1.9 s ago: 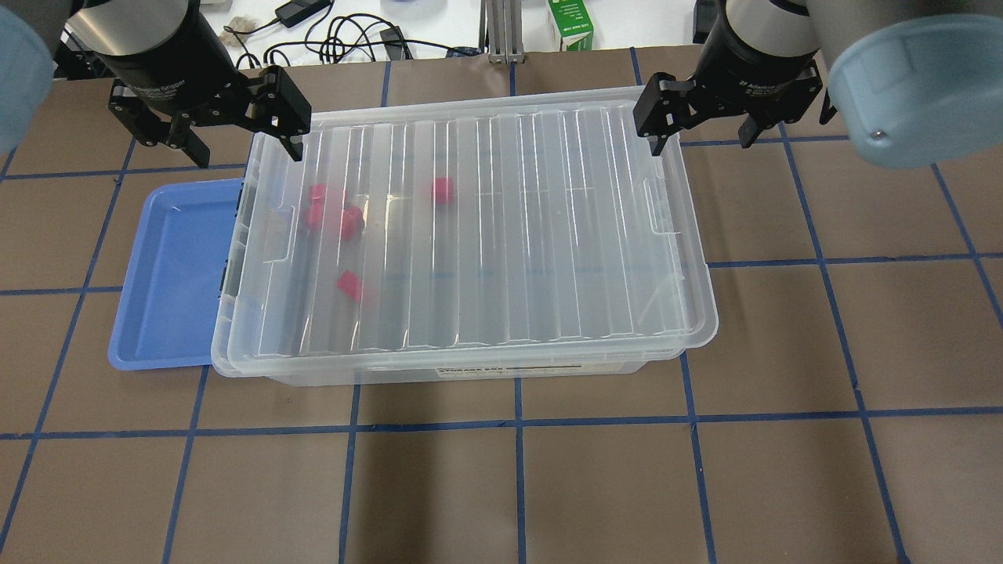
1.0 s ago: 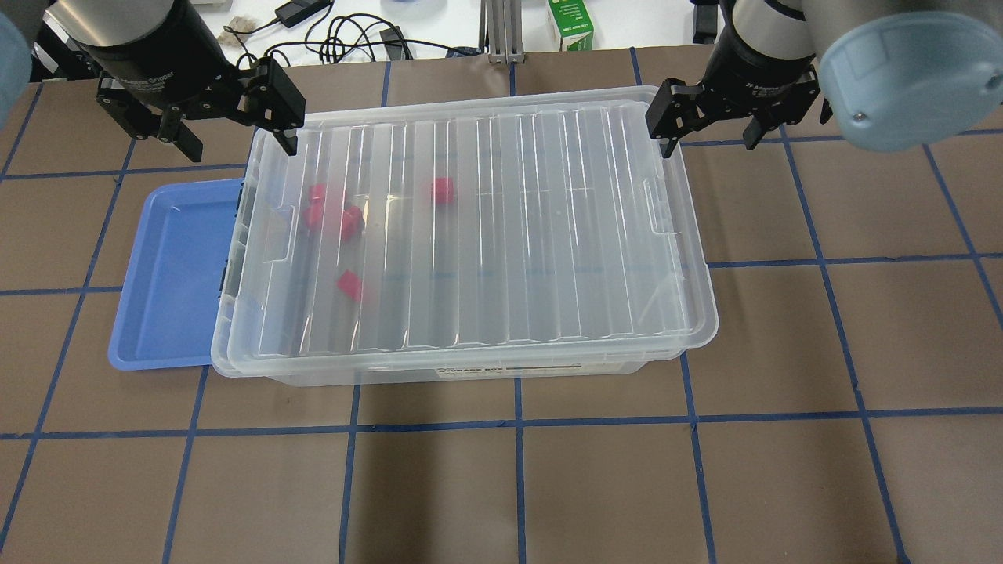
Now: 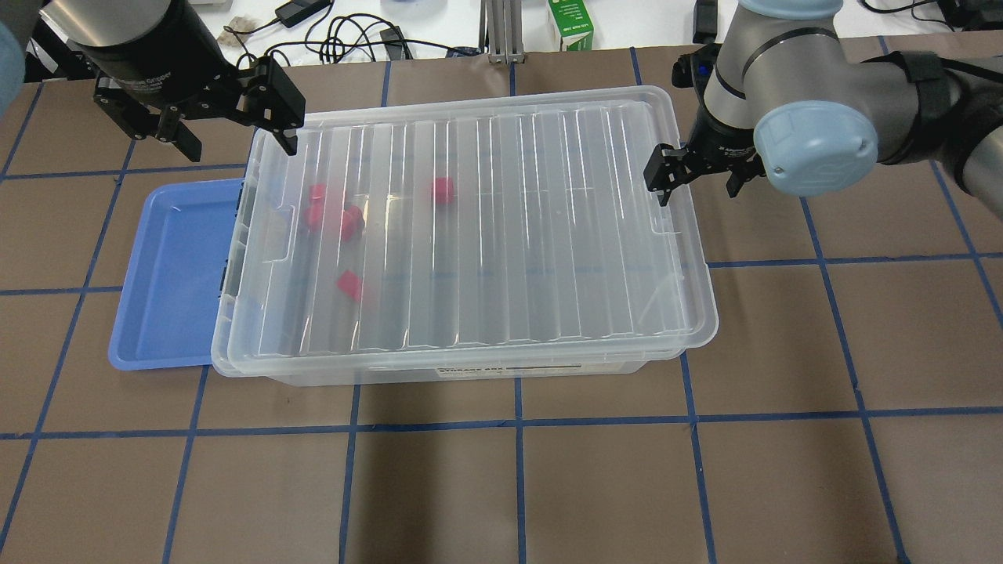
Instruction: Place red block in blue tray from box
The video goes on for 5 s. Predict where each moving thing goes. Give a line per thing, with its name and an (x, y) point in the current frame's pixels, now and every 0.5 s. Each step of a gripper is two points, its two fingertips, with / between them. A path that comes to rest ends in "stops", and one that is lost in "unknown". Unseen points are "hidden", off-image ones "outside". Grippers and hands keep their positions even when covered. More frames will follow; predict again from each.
clear plastic box lid: (464, 224) (504, 221) (541, 217) (563, 215) (577, 214) (588, 212) (598, 211) (605, 210) stops
robot's left gripper: (203, 154)/(291, 148) (202, 152)/(290, 146) (204, 158)/(292, 152) (213, 166)/(299, 160) (214, 159)/(299, 153) (212, 157)/(297, 151) (211, 156)/(297, 150) (210, 156)/(296, 149) (208, 155)/(294, 149) (219, 158)/(302, 152) (259, 197)/(328, 200)
robot's right gripper: (664, 198)/(728, 190) (704, 196)/(768, 188) (747, 191)/(810, 182) (766, 188)/(829, 178) (778, 185)/(842, 175) (791, 185)/(856, 174) (801, 185)/(866, 174) (809, 185)/(875, 175) (824, 158)/(896, 147) (866, 112)/(955, 102) (719, 111)/(811, 107)

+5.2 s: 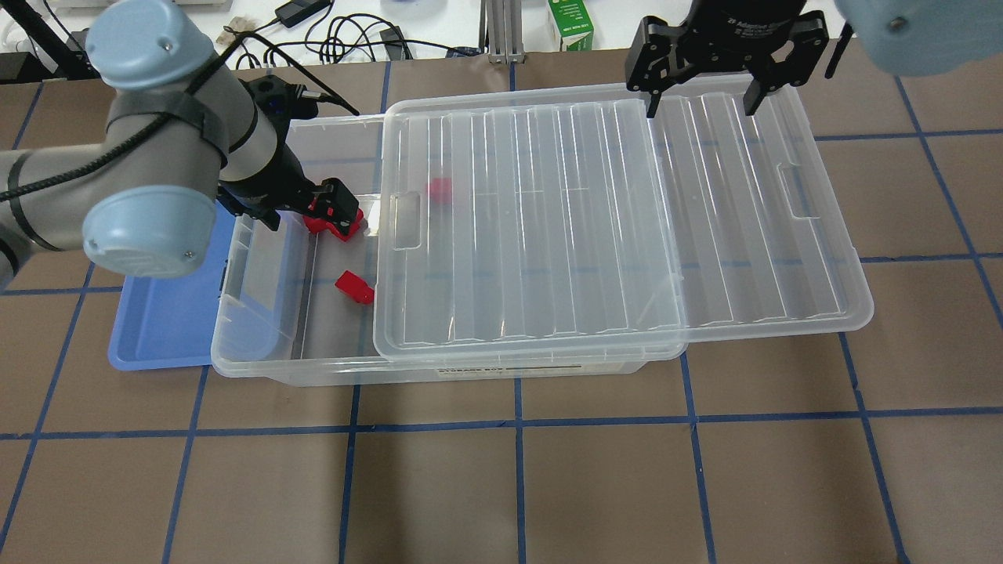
robot's left gripper: (279, 223)/(343, 227) (290, 255)/(350, 258) (299, 274)/(357, 276) (300, 279)/(357, 278) (313, 282)/(367, 279) (318, 281)/(371, 278) (321, 283)/(373, 280) (321, 285)/(373, 277) (322, 295)/(373, 271) (330, 305)/(374, 271) (332, 308)/(375, 274)
robot's right gripper: (657, 109)/(747, 108) (642, 105)/(730, 103) (641, 110)/(729, 107) stops

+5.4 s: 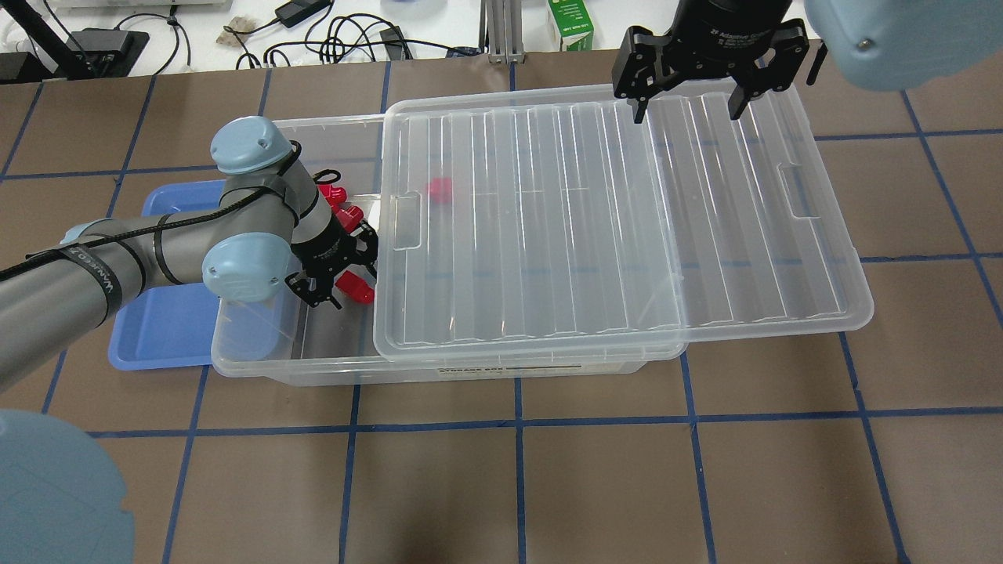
red block: (354, 287) (355, 285) (343, 270) (307, 253) (242, 244) (177, 236) (177, 254) (200, 274) stops
robot's left gripper: (339, 304)/(374, 276) (345, 296)/(371, 276) (342, 283)/(359, 270) (302, 252)/(324, 242) (179, 209)/(205, 206) (148, 227)/(168, 227) (173, 254)/(192, 253) (182, 272)/(201, 268) (118, 259)/(175, 251) (116, 193)/(189, 188) (179, 164)/(258, 157)

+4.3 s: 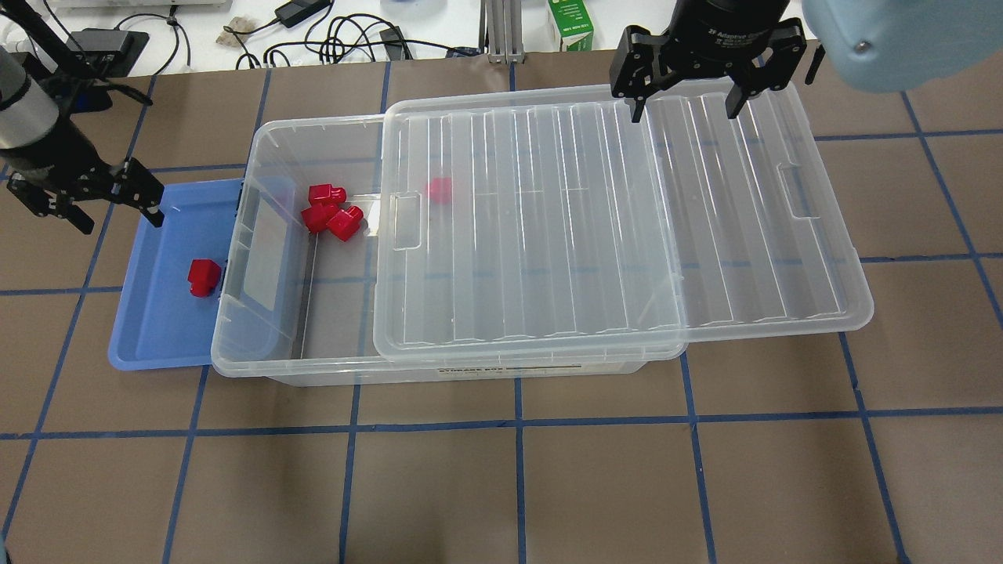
clear plastic box lid: (607, 208) (607, 208) (607, 208) (607, 208) (607, 208) (607, 208) (607, 208) (595, 211) (573, 213) (522, 214) (484, 216)
robot's left gripper: (96, 229)/(161, 222) (158, 170)/(236, 164) (192, 159)/(273, 153) (201, 171)/(284, 169) (203, 183)/(286, 181) (200, 188)/(281, 185) stops
robot's right gripper: (638, 114)/(726, 111) (638, 114)/(725, 111) (638, 115)/(726, 113) (650, 111)/(737, 107) (821, 99)/(905, 88) (878, 157)/(943, 147) (860, 184)/(923, 179) (822, 179)/(886, 175) (793, 178)/(857, 174) (741, 177)/(805, 175) (699, 176)/(764, 176)

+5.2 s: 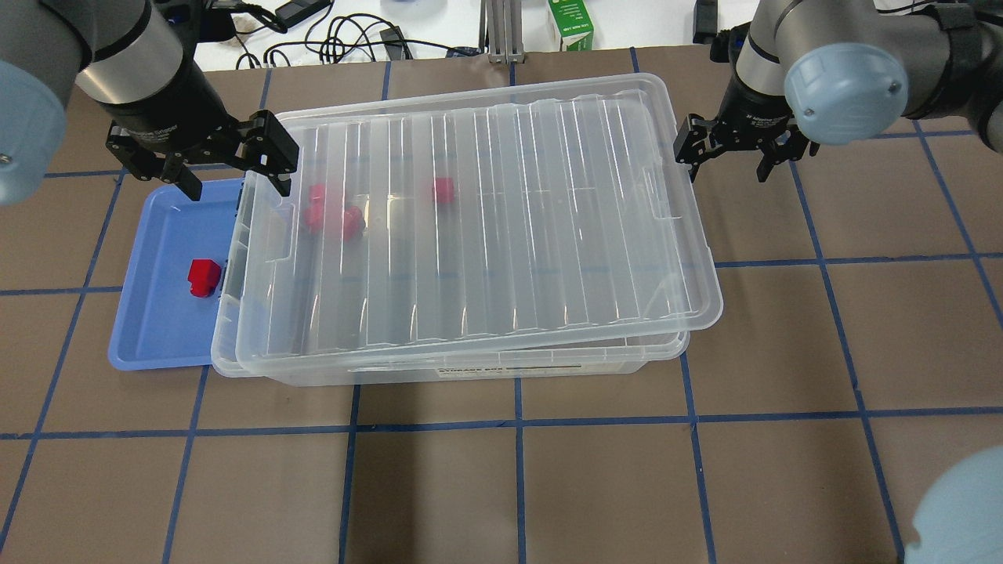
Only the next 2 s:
robot's right gripper: (693, 176)/(758, 176) (709, 141)/(779, 136) (710, 122)/(799, 113) (685, 128)/(777, 126) (682, 118)/(773, 115)

